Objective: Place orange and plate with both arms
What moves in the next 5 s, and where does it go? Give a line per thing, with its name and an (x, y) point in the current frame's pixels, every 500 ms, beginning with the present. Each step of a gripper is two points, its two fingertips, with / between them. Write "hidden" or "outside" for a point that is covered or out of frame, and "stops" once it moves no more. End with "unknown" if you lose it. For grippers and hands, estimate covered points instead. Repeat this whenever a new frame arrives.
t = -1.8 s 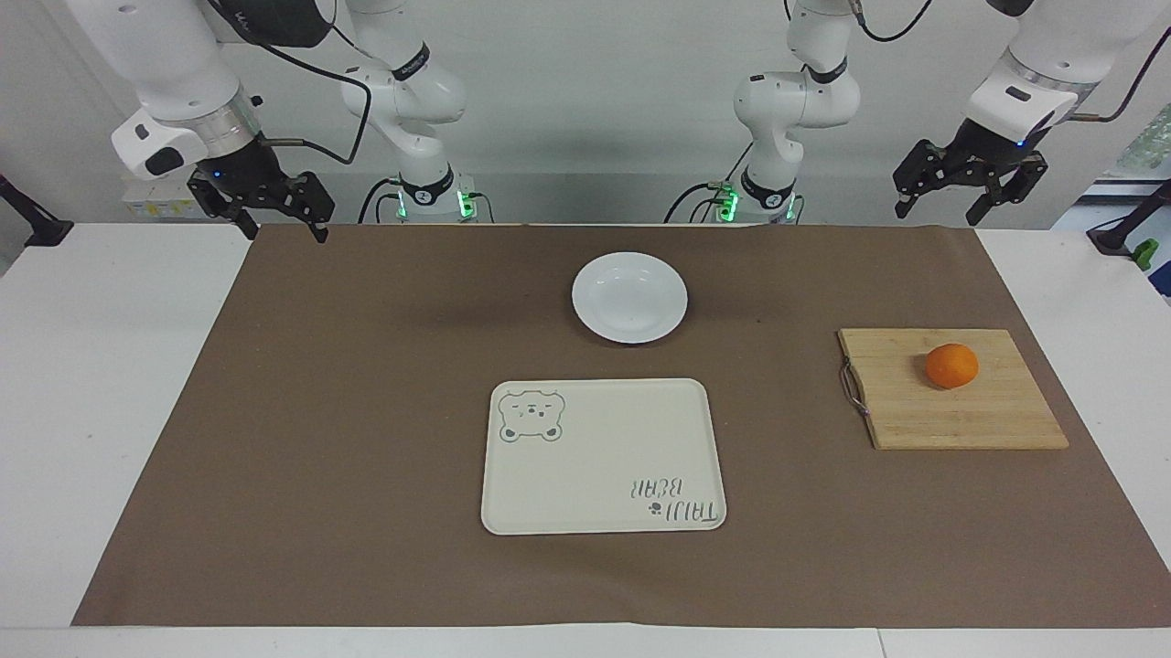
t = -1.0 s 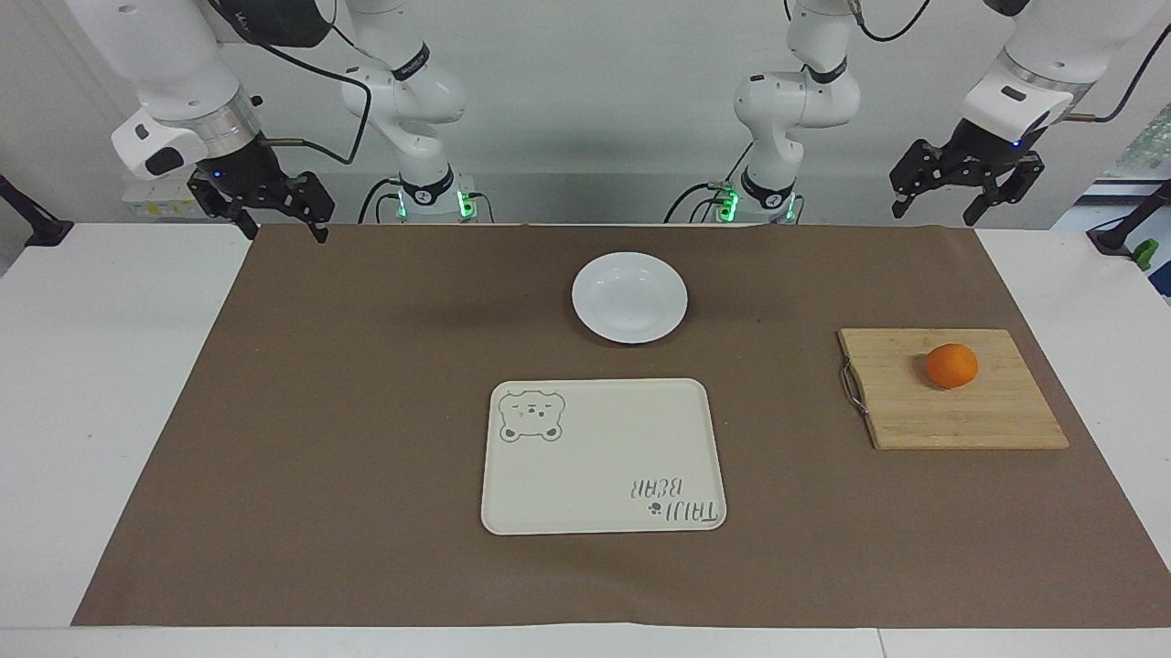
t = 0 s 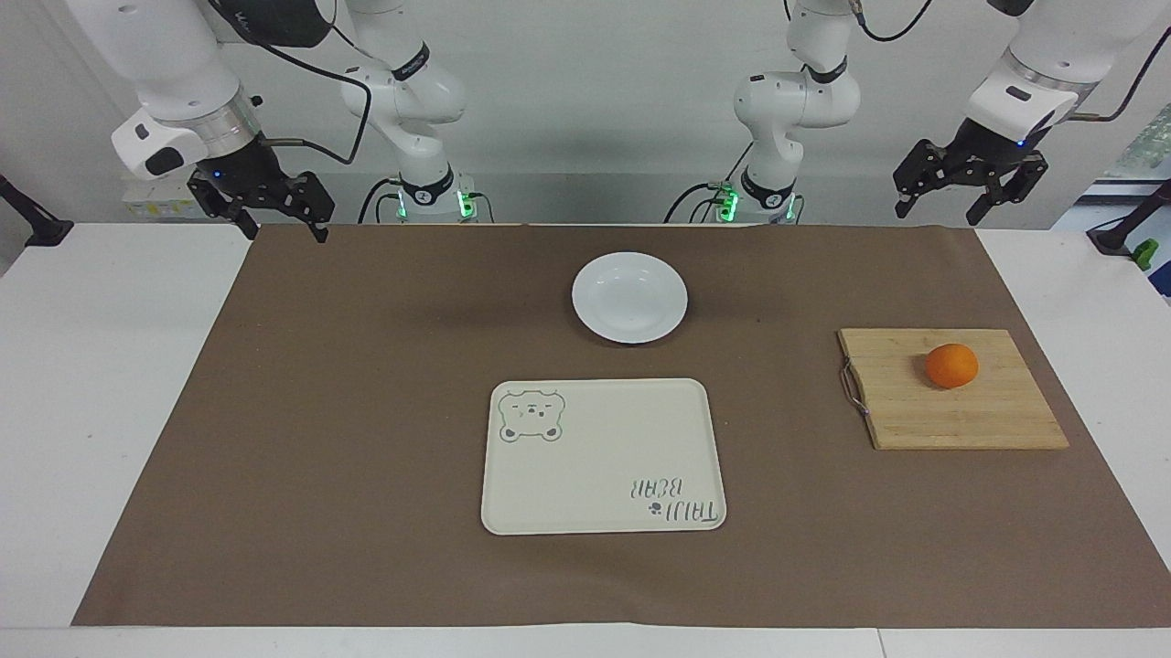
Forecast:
robot's left gripper: (906, 213)/(972, 218) (906, 213)/(972, 218) (905, 212)/(971, 218) (905, 212)/(971, 217) (905, 210)/(970, 215) (915, 230)/(980, 236) (932, 280)/(993, 285) (945, 325)/(1002, 331) (945, 354)/(996, 359) (934, 359)/(982, 361) (931, 360)/(976, 363)

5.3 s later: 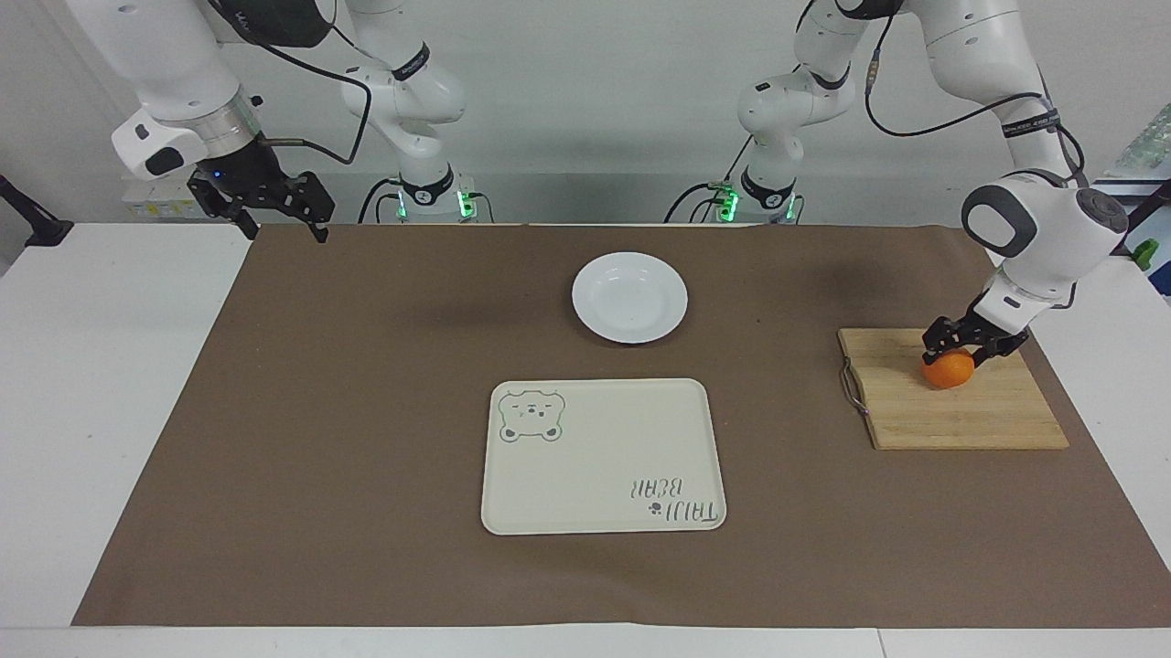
orange: (948, 366) (935, 362) (789, 330) (673, 294) (640, 289) stops
robot's left gripper: (933, 362)/(972, 365) (906, 348)/(949, 355) (773, 321)/(816, 331) (656, 289)/(695, 298) (621, 286)/(657, 294) (621, 289)/(657, 297) (617, 288)/(662, 298) (666, 310)/(718, 319) (802, 279)/(866, 290) (887, 229)/(957, 241) (901, 218)/(972, 230)
robot's right gripper: (256, 233)/(321, 236) (256, 233)/(321, 236) (256, 233)/(321, 236) (256, 233)/(321, 236) (255, 233)/(320, 236) (252, 233)/(317, 236) (278, 244)/(341, 247) (353, 260)/(407, 249) (448, 282)/(491, 262) (521, 292)/(558, 272) (556, 295)/(592, 283)

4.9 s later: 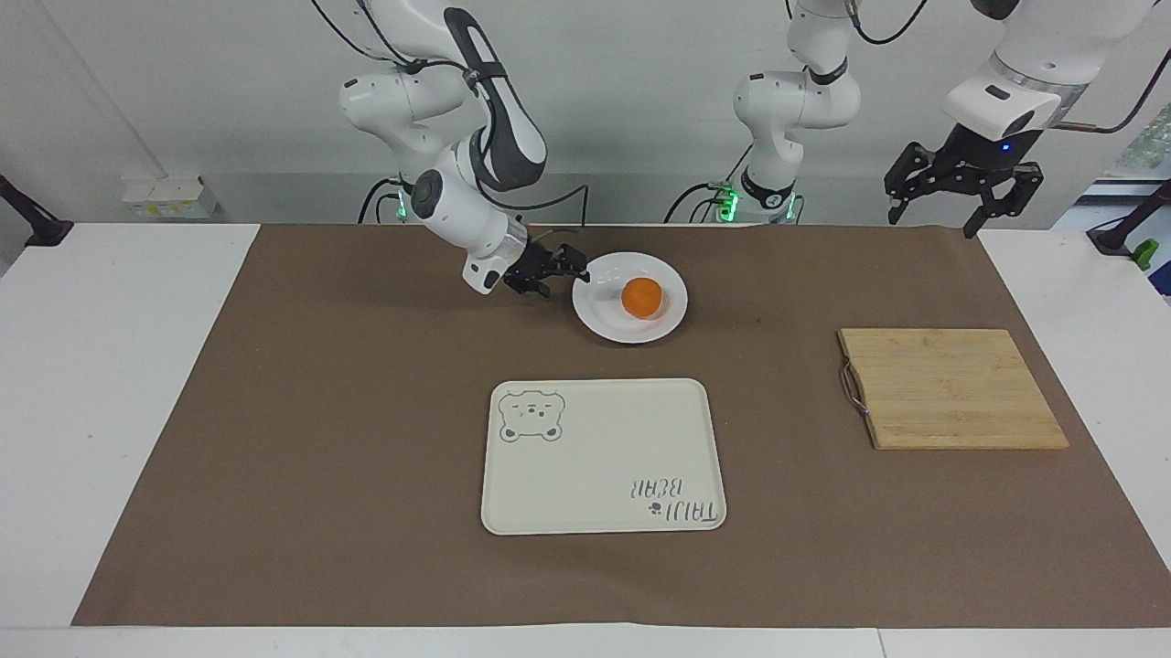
orange: (642, 298) (642, 298) (647, 314) (663, 326) (655, 351) (631, 389) (635, 415) (599, 414) (591, 413) (617, 411) (629, 418)
white plate: (629, 298) (629, 298) (641, 300) (641, 314) (633, 349) (611, 395) (608, 433) stops
robot's right gripper: (549, 293)/(586, 279) (575, 300)/(600, 294) (599, 296)/(602, 295) (598, 307)/(600, 306) (587, 339)/(590, 338) (560, 384)/(562, 383) (565, 418)/(568, 417) (532, 442)/(556, 439) (478, 445)/(519, 433) (358, 424)/(413, 408) (266, 368)/(330, 364)

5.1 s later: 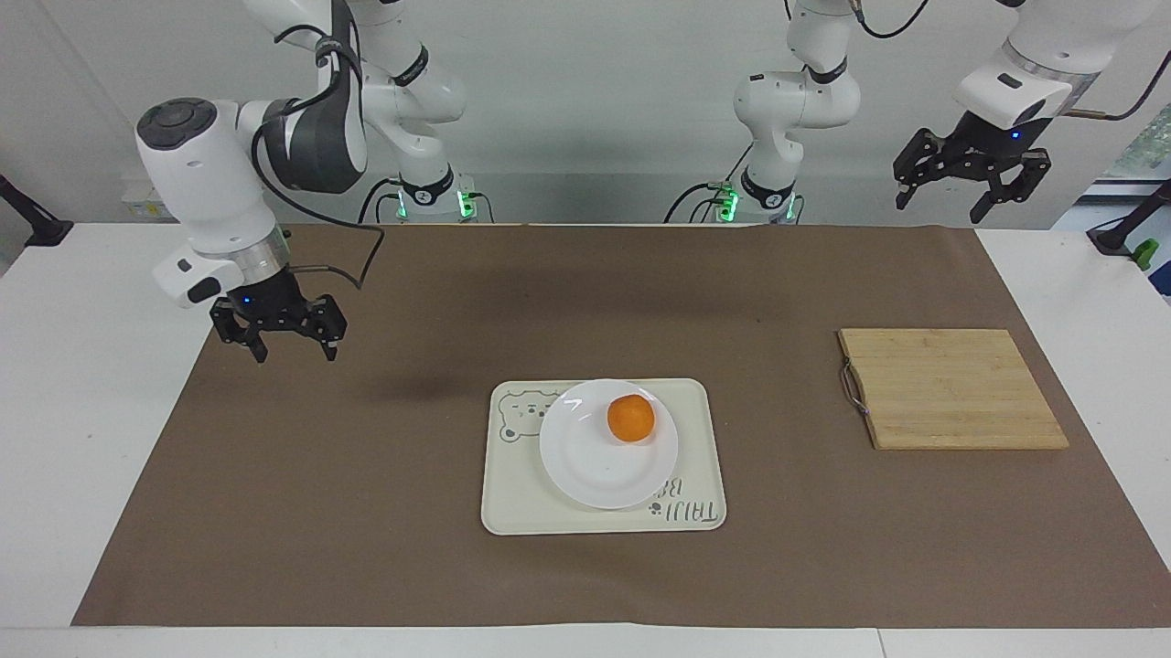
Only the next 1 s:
robot's right gripper: (265, 357)/(330, 355) (268, 274)/(335, 276) (268, 250)/(335, 253)

